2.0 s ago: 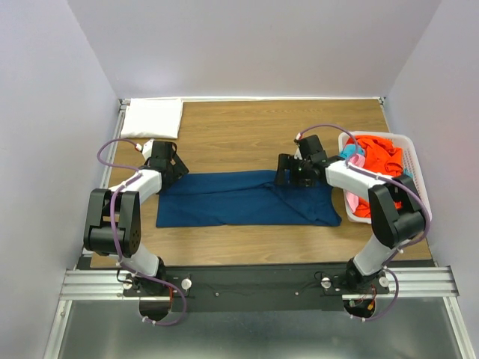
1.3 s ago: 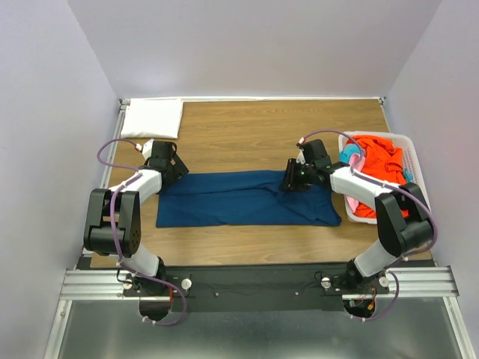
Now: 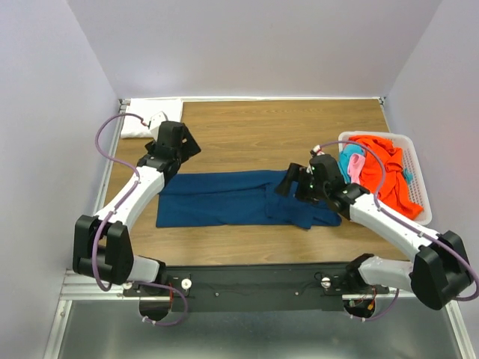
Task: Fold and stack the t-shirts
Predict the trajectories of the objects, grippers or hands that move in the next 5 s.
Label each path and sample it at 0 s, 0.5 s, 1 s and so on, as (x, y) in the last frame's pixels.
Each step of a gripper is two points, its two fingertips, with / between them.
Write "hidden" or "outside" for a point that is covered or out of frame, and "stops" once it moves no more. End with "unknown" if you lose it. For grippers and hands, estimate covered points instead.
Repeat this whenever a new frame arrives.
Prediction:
blue t-shirt with cartoon print: (249, 198) (245, 193) (244, 177) (252, 174) (256, 174) (256, 174) (256, 174) (256, 174) (256, 174) (256, 174) (256, 168)
robot's left gripper: (171, 158)/(192, 146) (187, 186)/(208, 179) (208, 196)/(229, 191) (236, 212)/(257, 208) (238, 211)/(261, 207) (211, 228)/(231, 224) (224, 240)/(229, 239) (229, 236)/(229, 236) (228, 238)/(228, 238) (228, 238)/(228, 238) (232, 229)/(232, 229)
robot's right gripper: (275, 190)/(295, 196) (285, 182)/(305, 192) (266, 134)/(284, 138) (253, 116)/(269, 120) (252, 116)/(269, 117) (273, 130)/(293, 132) (279, 166)/(299, 172) (272, 206)/(293, 210) (279, 236)/(294, 239) (285, 241)/(285, 241) (282, 234)/(282, 234)

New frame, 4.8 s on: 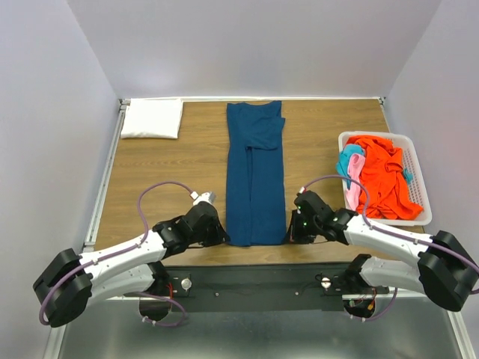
blue t-shirt with cartoon print: (256, 174) (255, 159) (255, 151) (255, 146) stops
robot's left gripper: (229, 238)/(229, 238) (236, 199)/(236, 199) (233, 156)/(233, 156) (232, 142)/(232, 142) (232, 142)/(232, 142) (227, 145)/(230, 145) (214, 149)/(235, 146) (204, 180)/(224, 176) (204, 183)/(224, 178) (213, 179)/(229, 175) (222, 182)/(230, 180)
robot's right gripper: (284, 241)/(284, 241) (276, 202)/(276, 202) (280, 163)/(280, 163) (281, 151)/(281, 151) (280, 149)/(280, 149) (278, 153)/(279, 153) (267, 150)/(287, 153) (236, 159)/(254, 159) (220, 144)/(236, 144) (242, 128)/(262, 129) (273, 153)/(295, 157)

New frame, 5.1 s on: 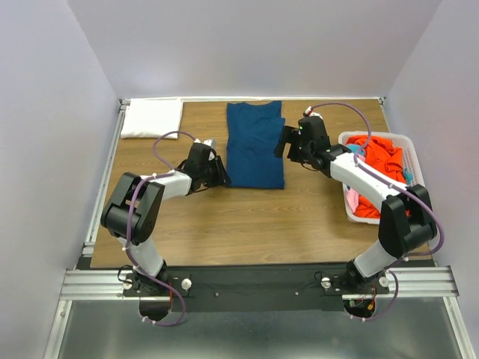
blue t-shirt with cartoon print: (255, 146) (255, 146) (254, 147) (254, 151) (252, 171) (249, 181) (248, 183) (248, 182) (249, 180) stops
robot's left gripper: (225, 181)/(231, 180) (230, 182)/(230, 182) (230, 184)/(230, 184) (229, 185)/(229, 185) (219, 205)/(219, 205) (210, 187)/(210, 187) (210, 177)/(210, 177) (216, 161)/(216, 161) (216, 151)/(216, 151) (222, 147)/(222, 147) (213, 142)/(234, 136)
robot's right gripper: (275, 152)/(297, 156) (279, 171)/(300, 177) (278, 185)/(287, 188) (281, 188)/(281, 188) (278, 211)/(278, 211) (281, 205)/(281, 205) (282, 192)/(282, 192) (286, 173)/(286, 173) (282, 167)/(282, 167) (281, 164)/(281, 164) (273, 150)/(286, 157)

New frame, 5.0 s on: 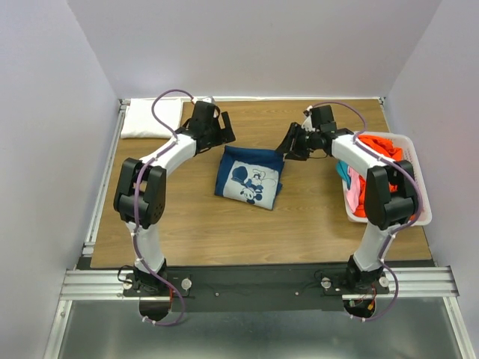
blue t-shirt with cartoon print: (249, 177) (249, 177) (249, 176) (249, 176) (249, 175) (249, 175) (249, 174) (249, 174) (252, 174) (254, 173) (229, 152)
robot's left gripper: (213, 143)/(234, 137) (224, 150)/(245, 146) (229, 176)/(249, 174) (227, 173)/(247, 171) (228, 149)/(249, 146) (229, 157)/(248, 155) (224, 155)/(244, 152) (217, 165)/(237, 162) (227, 168)/(243, 167) (239, 167)/(239, 167) (213, 149)/(213, 149)
robot's right gripper: (275, 152)/(285, 157) (267, 150)/(283, 157) (251, 150)/(266, 158) (251, 147)/(266, 155) (257, 148)/(272, 154) (257, 165)/(273, 173) (262, 156)/(278, 162) (277, 181)/(294, 185) (280, 184)/(299, 187) (283, 183)/(302, 185) (288, 180)/(309, 182)

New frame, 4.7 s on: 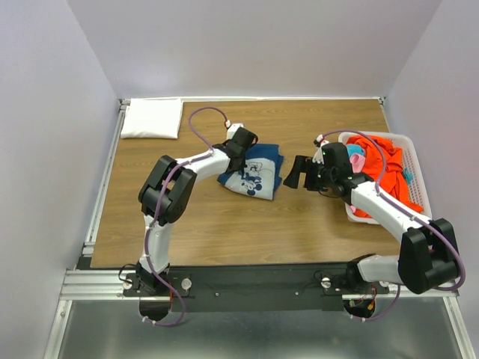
blue t-shirt with cartoon print: (251, 170) (215, 141) (182, 115) (170, 106) (165, 95) (161, 95) (158, 101) (149, 109) stops
robot's left gripper: (234, 164)/(234, 164) (195, 128)/(195, 128) (172, 102)/(172, 102) (161, 97)/(161, 97) (159, 84)/(159, 84) (154, 88)/(154, 88) (148, 91)/(148, 91) (127, 96)/(147, 104) (124, 90)/(146, 95) (123, 66)/(150, 65) (175, 130)/(200, 126)
robot's right gripper: (285, 182)/(305, 184) (288, 180)/(309, 181) (291, 179)/(313, 180) (292, 180)/(314, 182) (293, 180)/(315, 182) (294, 180)/(316, 182) (293, 177)/(315, 179) (293, 178)/(315, 180) (292, 176)/(314, 179) (295, 171)/(317, 175) (298, 175)/(320, 179)

